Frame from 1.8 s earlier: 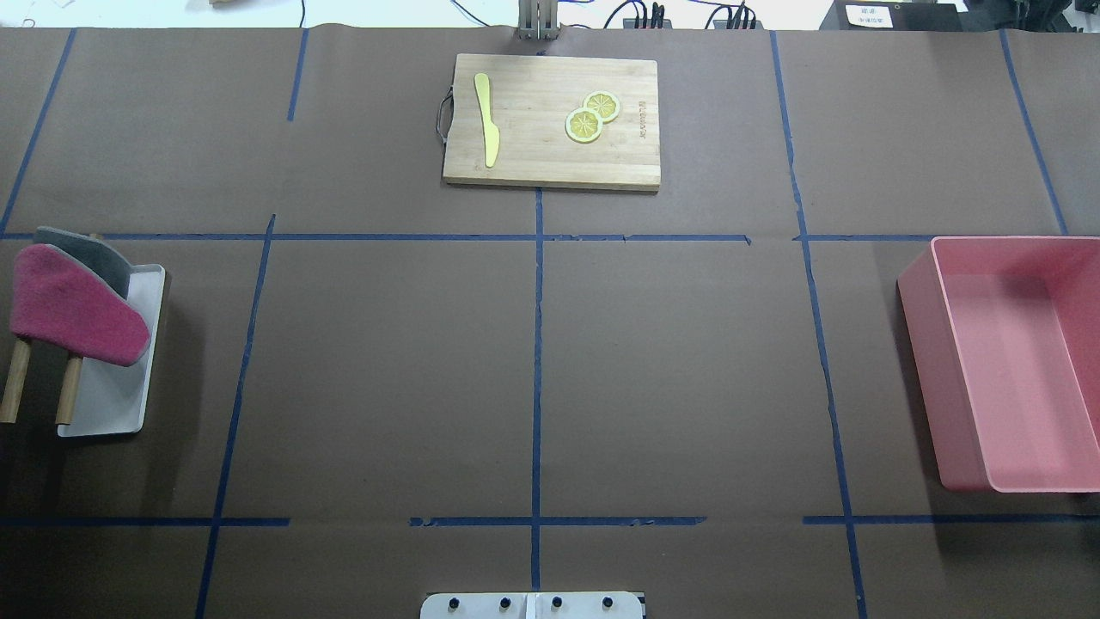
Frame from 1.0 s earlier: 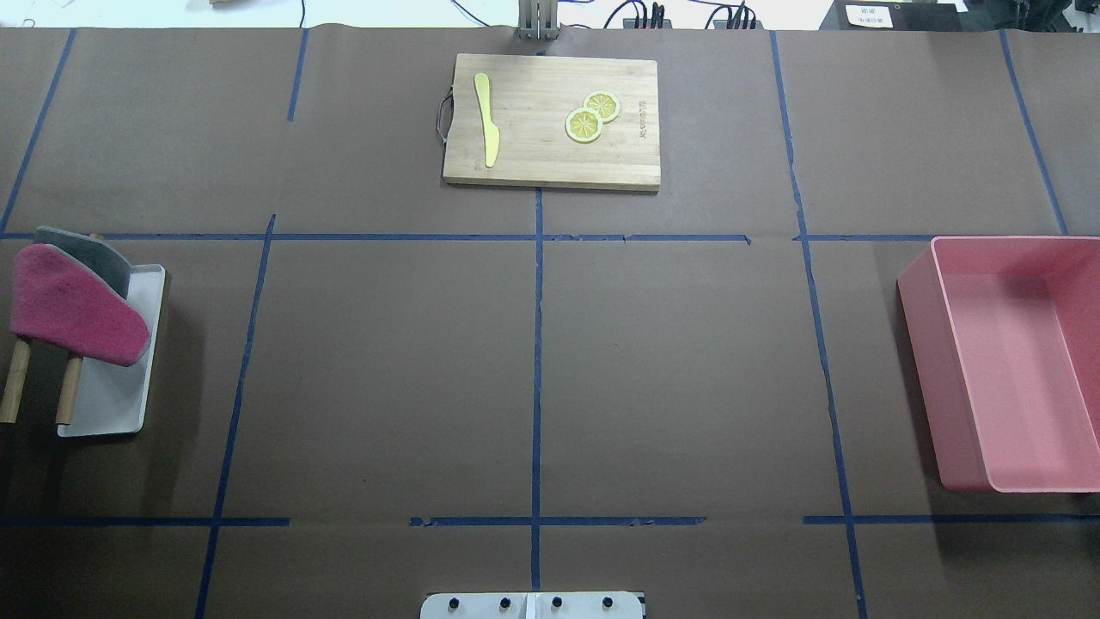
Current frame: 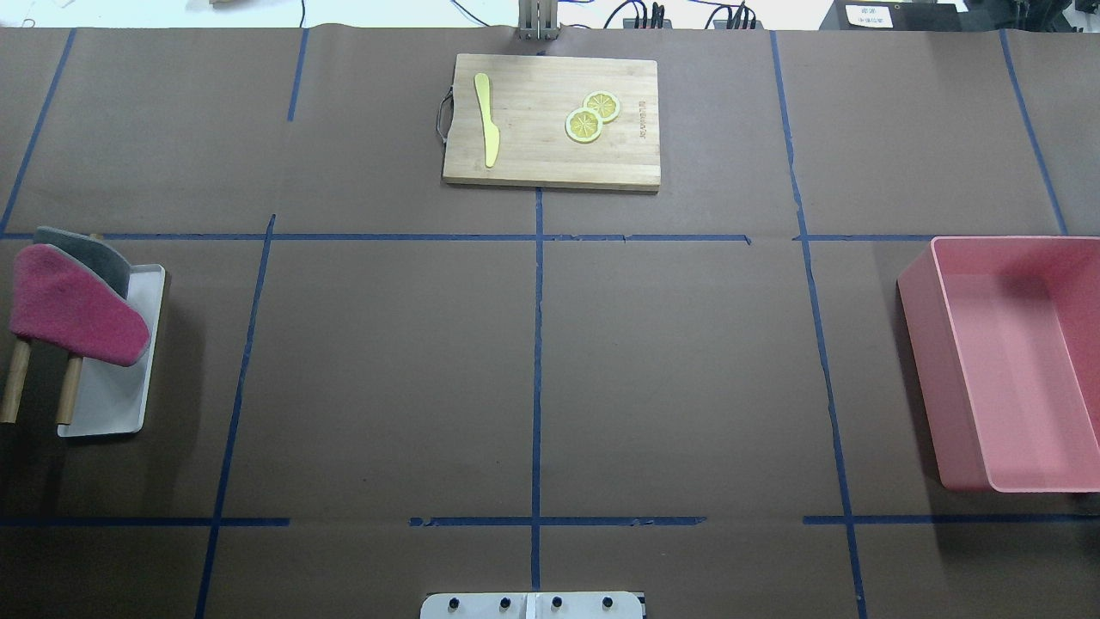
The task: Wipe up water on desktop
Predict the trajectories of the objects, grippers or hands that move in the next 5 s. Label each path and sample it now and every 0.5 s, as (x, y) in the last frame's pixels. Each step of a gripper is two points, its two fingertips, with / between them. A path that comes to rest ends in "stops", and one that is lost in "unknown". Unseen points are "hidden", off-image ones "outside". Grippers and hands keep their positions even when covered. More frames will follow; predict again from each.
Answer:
robot's left gripper: outside outside outside outside/(42, 267) (9, 284)/(55, 273) (11, 288)/(51, 278) (13, 288)/(45, 281) (17, 289)/(39, 284) (8, 285)/(25, 280) stops

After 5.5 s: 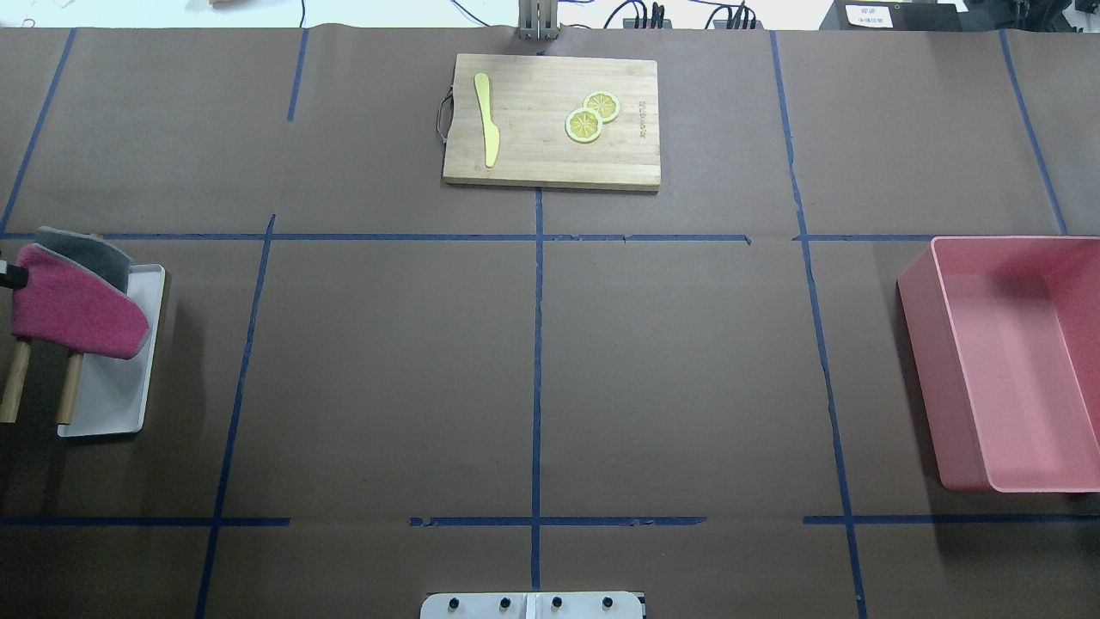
pink and grey cloth: (77, 294) (76, 296) (60, 287) (40, 267) (122, 244) (216, 221) (311, 201) (419, 215) (518, 234) (555, 283) (591, 308)
robot's left gripper: (14, 282)/(25, 279) (23, 281)/(23, 280) outside outside outside (104, 112)/(105, 111) (277, 132)/(278, 131) (384, 121)/(385, 120) (483, 166)/(484, 165) (551, 219)/(552, 218) (596, 255)/(597, 254)
robot's right gripper: outside outside outside outside outside (1073, 193)/outside (892, 174)/(945, 179) (736, 215)/(791, 205) (626, 296)/(681, 263) (603, 324)/(659, 286) (596, 335)/(652, 296)

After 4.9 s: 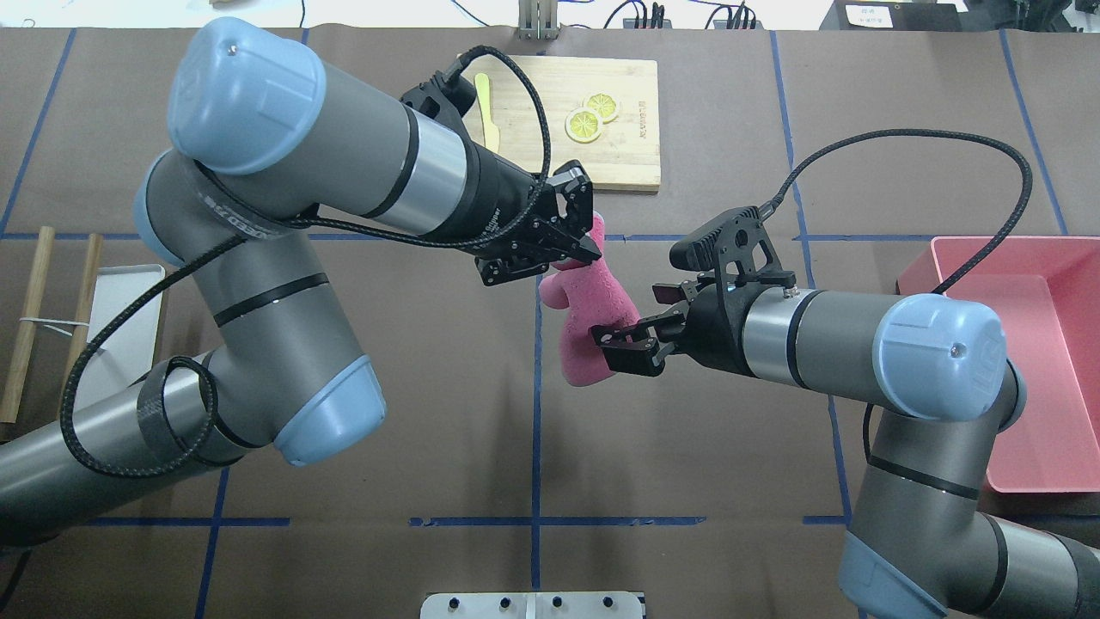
pink and grey cloth: (588, 306) (594, 313) (595, 312) (595, 310) (595, 332) (634, 321) (692, 344) (711, 367) (722, 388) (724, 372) (724, 347)
robot's left gripper: (591, 251)/(592, 250) (604, 265)/(605, 264) (601, 266)/(602, 265) (601, 265)/(601, 264) (570, 268)/(613, 230) (423, 194)/(487, 132) (251, 141)/(310, 77) (74, 113)/(151, 74) outside/(31, 149) outside outside
robot's right gripper: (596, 334)/(652, 295) (593, 337)/(647, 300) (609, 322)/(624, 311) (613, 317)/(615, 316) (616, 314)/(618, 313) (646, 299)/(648, 298) (708, 320)/(710, 319) (739, 338)/(741, 337) (760, 366)/(762, 366) (730, 367)/(732, 366) (763, 314)/(765, 313)

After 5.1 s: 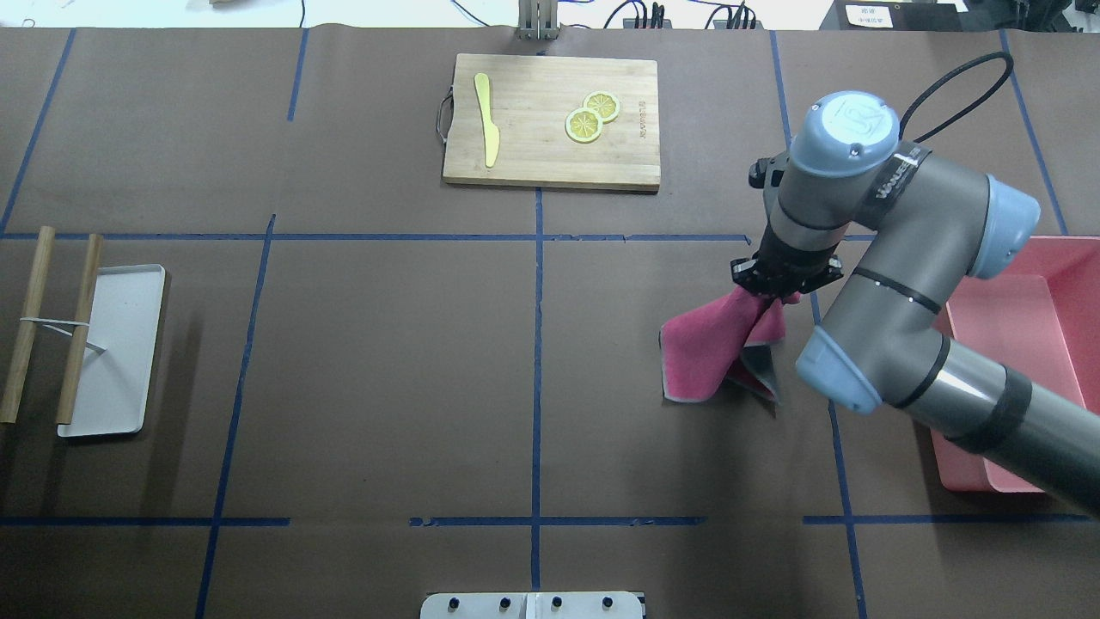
pink and grey cloth: (724, 344) (771, 292) (761, 303) (689, 376) (636, 431) (652, 411) (717, 336) (742, 313) (703, 340) (645, 395) (693, 329)
robot's right gripper: (770, 305)/(772, 305) (830, 251)/(832, 251) (778, 276)/(780, 276) (703, 345)/(705, 346) (656, 411)/(658, 411) (691, 375)/(693, 375) (761, 304)/(762, 304) (781, 284)/(783, 285) (741, 323)/(743, 323) (691, 387)/(693, 387) (702, 352)/(703, 352)

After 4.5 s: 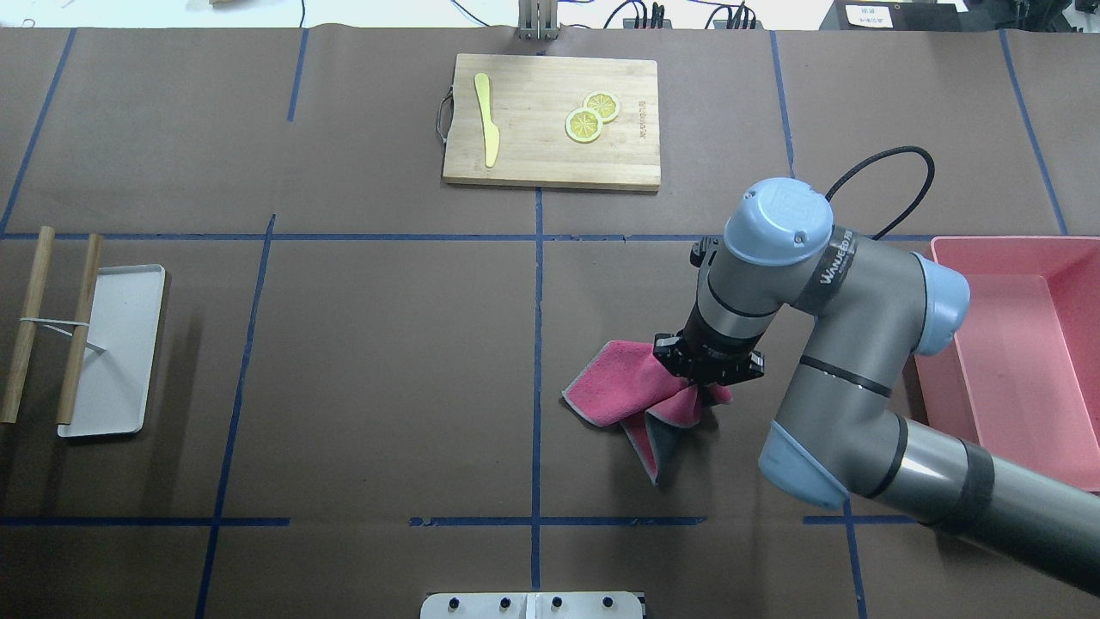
pink and grey cloth: (644, 395) (693, 328) (770, 238) (959, 247) (1032, 287) (1016, 322) (1002, 354) stops
robot's right gripper: (691, 387)/(693, 387) (702, 351)/(704, 352) (802, 212)/(804, 213) (1043, 195)/(1046, 195) outside outside outside outside outside outside outside

